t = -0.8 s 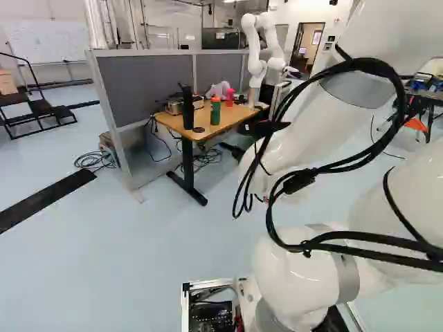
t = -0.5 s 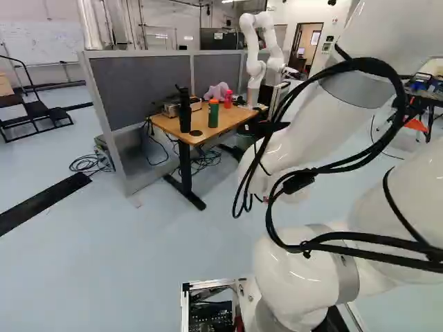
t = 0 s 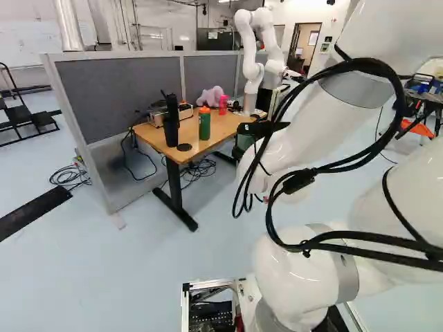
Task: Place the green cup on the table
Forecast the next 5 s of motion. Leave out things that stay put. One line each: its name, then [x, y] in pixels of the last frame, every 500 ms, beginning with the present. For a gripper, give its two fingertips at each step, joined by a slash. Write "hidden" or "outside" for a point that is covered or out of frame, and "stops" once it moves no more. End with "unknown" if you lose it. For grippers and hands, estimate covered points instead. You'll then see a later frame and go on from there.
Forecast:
light green cup: [246, 146] [246, 146] [246, 146] [244, 145] [236, 140] [229, 135] [222, 130] [213, 133] [206, 136] [204, 139] [204, 140]
black robot gripper: [235, 150]/[254, 150] [235, 150]/[254, 150] [235, 150]/[254, 150] [233, 149]/[252, 149] [226, 143]/[245, 144] [220, 137]/[238, 138] [213, 131]/[231, 132] [204, 135]/[221, 135] [197, 138]/[214, 138] [194, 142]/[214, 141] [191, 144]/[217, 142]

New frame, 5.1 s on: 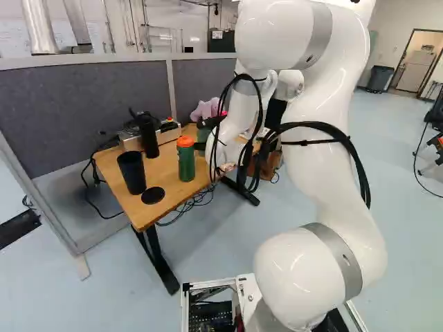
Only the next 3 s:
black robot gripper: [191, 144]/[217, 142] [191, 143]/[217, 142] [194, 145]/[221, 144] [200, 147]/[227, 146] [206, 149]/[233, 147] [211, 149]/[239, 147] [218, 150]/[247, 148]

